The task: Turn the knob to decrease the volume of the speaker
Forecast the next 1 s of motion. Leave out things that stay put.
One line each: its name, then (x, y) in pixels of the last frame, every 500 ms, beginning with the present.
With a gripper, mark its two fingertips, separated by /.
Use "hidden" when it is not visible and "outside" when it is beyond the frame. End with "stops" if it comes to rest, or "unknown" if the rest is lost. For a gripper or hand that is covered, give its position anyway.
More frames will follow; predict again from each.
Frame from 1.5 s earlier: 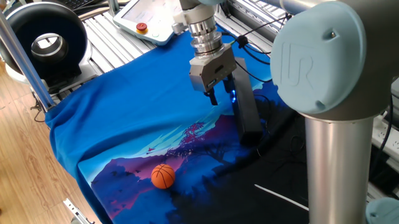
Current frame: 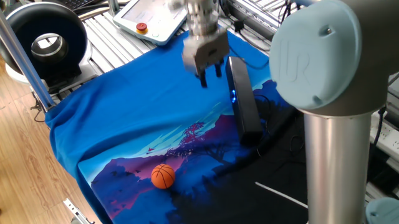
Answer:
gripper: (213, 85)/(216, 83) (206, 49)/(208, 48) (202, 37)/(204, 36)

